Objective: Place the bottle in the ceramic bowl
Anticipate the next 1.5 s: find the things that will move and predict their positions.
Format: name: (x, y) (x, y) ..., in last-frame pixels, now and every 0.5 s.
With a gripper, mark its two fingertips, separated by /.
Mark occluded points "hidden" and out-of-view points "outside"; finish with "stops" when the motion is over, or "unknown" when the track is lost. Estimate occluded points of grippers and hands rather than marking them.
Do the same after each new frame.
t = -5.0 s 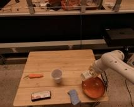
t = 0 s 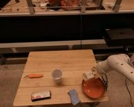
white labeled bottle: (90, 75) (90, 75) (93, 82) (95, 91)
robot's right gripper: (94, 72)/(92, 69) (94, 72)/(92, 69) (97, 77)/(97, 76) (101, 89)/(97, 83)

